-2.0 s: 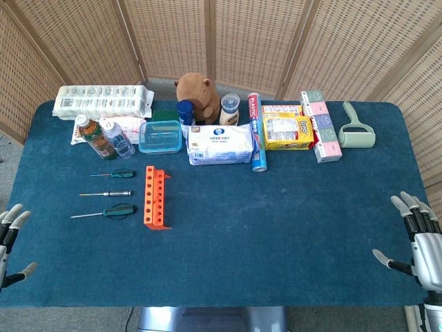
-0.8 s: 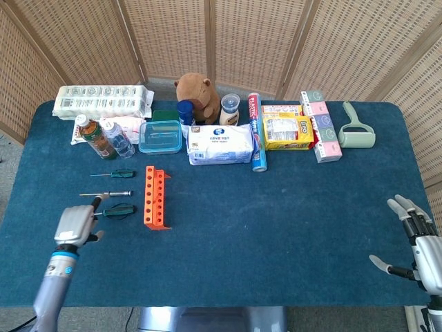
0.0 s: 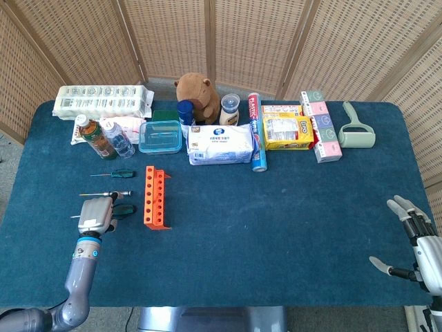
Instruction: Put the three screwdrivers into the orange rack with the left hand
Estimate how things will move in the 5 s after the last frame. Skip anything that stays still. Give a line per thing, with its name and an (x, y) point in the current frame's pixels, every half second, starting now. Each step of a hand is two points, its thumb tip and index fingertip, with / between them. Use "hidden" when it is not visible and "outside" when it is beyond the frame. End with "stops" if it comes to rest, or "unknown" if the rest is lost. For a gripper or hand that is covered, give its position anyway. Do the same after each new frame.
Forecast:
large green screwdriver with strap: (112, 212) (112, 212) (112, 214) (114, 209) (100, 201) (101, 207) (110, 221) (119, 229) (123, 222) (127, 223) (129, 221)
left robot hand: (115, 222)/(122, 196) (121, 223)/(128, 197) (122, 223)/(129, 206) (123, 217)/(130, 203) (106, 209)/(112, 196) (101, 216)/(107, 202) (102, 232)/(109, 217) (109, 239)/(117, 224) (113, 232)/(121, 217) (118, 232)/(125, 218) (120, 230)/(127, 216)
right robot hand: (369, 257)/(387, 201) (369, 257)/(387, 201) (370, 257)/(389, 201) (369, 258)/(387, 201) (365, 259)/(381, 203) (361, 260)/(375, 204) (360, 260)/(373, 204) (362, 260)/(376, 204) (364, 259)/(378, 203) stops

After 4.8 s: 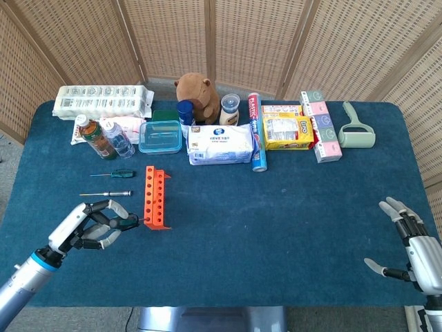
large green screwdriver with strap: (128, 222) (129, 221) (131, 217) (134, 214) (135, 215) (137, 216) (139, 216) (142, 214) stops
left robot hand: (119, 230)/(126, 216) (120, 229)/(127, 215) (124, 224)/(131, 210) (127, 221)/(134, 206) (129, 221)/(135, 207) (131, 222)/(137, 208) (133, 221)/(140, 206) (133, 222)/(141, 199) (122, 216)/(128, 187) (102, 202)/(107, 177) (104, 197)/(109, 180)

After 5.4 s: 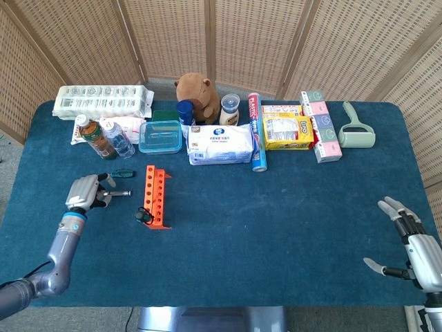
silver screwdriver: (112, 194) (112, 194) (112, 192) (115, 188) (116, 185) (116, 192) (123, 199) (131, 201) (131, 198) stops
left robot hand: (110, 196)/(115, 186) (118, 197)/(123, 188) (121, 198)/(126, 191) (123, 196)/(128, 189) (119, 191)/(124, 183) (115, 197)/(119, 188) (120, 203)/(124, 194) (126, 206)/(129, 196) (127, 202)/(130, 192) stops
right robot hand: (364, 259)/(378, 202) (365, 258)/(380, 202) (365, 258)/(381, 201) (365, 259)/(380, 202) (362, 260)/(376, 203) (356, 261)/(367, 205) stops

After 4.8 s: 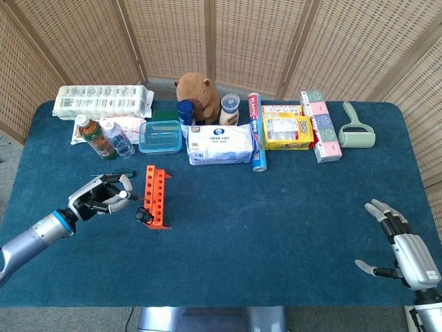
silver screwdriver: (131, 196) (133, 196) (135, 196) (138, 196) (144, 199) stops
left robot hand: (127, 201)/(130, 190) (128, 201)/(131, 190) (131, 199)/(133, 189) (134, 200)/(136, 190) (140, 201)/(142, 192) (143, 201)/(145, 192) (140, 195)/(149, 180) (137, 192)/(144, 167) (138, 193)/(140, 147) (135, 198)/(141, 178) (142, 172)/(128, 173)

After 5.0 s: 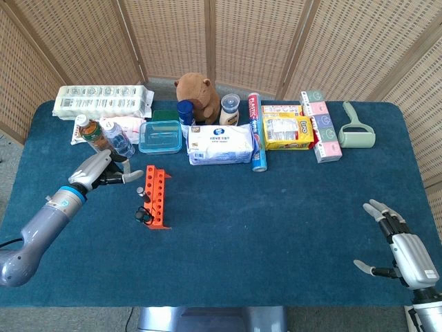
left robot hand: (142, 172)/(128, 173) (150, 170)/(135, 175) (150, 171)/(135, 176) (150, 174)/(134, 176) (157, 174)/(141, 178) (160, 179)/(143, 184) (160, 177)/(144, 182) (137, 176)/(127, 173) (105, 185)/(103, 166) (99, 193)/(95, 158) (111, 188)/(115, 156)

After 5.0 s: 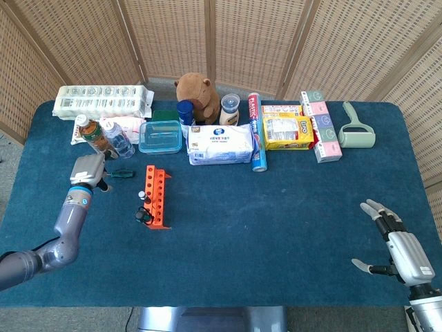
small green screwdriver: (117, 174) (117, 174) (117, 174) (117, 174) (117, 174) (118, 174) (118, 173) (119, 172) (124, 169) (124, 165) (126, 171)
left robot hand: (111, 188)/(115, 156) (115, 185)/(121, 160) (119, 183)/(125, 164) (122, 183)/(128, 167) (125, 182)/(130, 169) (126, 182)/(132, 170) (127, 181)/(133, 171) (127, 181)/(133, 172) (131, 177)/(136, 168) (127, 172)/(133, 161) (124, 177)/(130, 166)
right robot hand: (352, 259)/(360, 204) (357, 257)/(369, 201) (360, 255)/(374, 199) (361, 255)/(375, 199) (362, 255)/(376, 199) (361, 255)/(375, 199) (362, 255)/(377, 199) (362, 255)/(377, 199) (361, 255)/(375, 199) (358, 256)/(370, 200) (353, 258)/(364, 202)

